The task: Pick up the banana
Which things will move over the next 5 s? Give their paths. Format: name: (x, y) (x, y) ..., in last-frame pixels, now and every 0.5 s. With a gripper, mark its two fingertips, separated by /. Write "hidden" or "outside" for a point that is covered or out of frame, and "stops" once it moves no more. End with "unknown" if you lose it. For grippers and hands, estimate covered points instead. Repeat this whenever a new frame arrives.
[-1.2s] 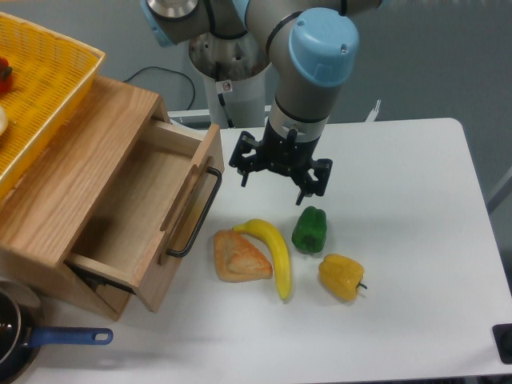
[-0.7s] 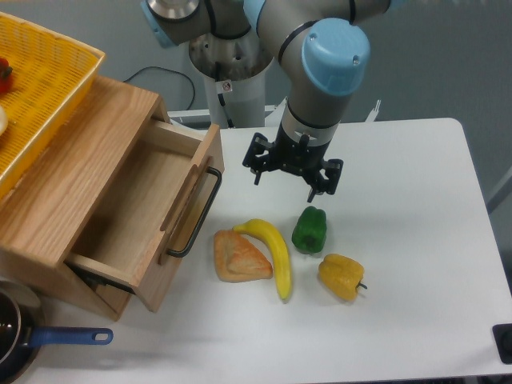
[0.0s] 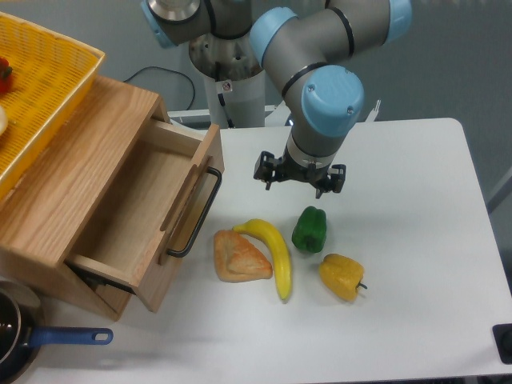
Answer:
gripper: (314, 193)/(268, 186) (315, 211)/(270, 213) (318, 233)/(274, 236) (322, 242)/(279, 245) (319, 248)/(277, 250) (312, 258)/(271, 259) (306, 262)/(265, 263) (311, 264)/(271, 265) (314, 268)/(273, 269) (317, 272)/(276, 274) (314, 273)/(273, 274)

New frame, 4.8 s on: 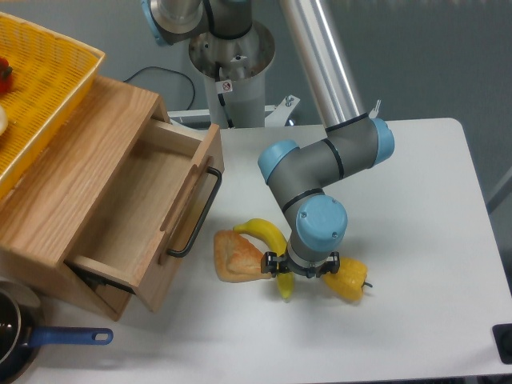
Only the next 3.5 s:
yellow banana: (273, 249) (273, 249) (273, 249) (279, 245) (283, 242) (289, 238) (290, 231) (285, 224)
gripper: (315, 272)/(274, 273) (313, 273)/(272, 273) (309, 274)/(271, 274) (303, 275)/(278, 275) (295, 274)/(288, 275) (301, 271)/(296, 271) (302, 263)/(297, 263) (291, 257)/(286, 255)

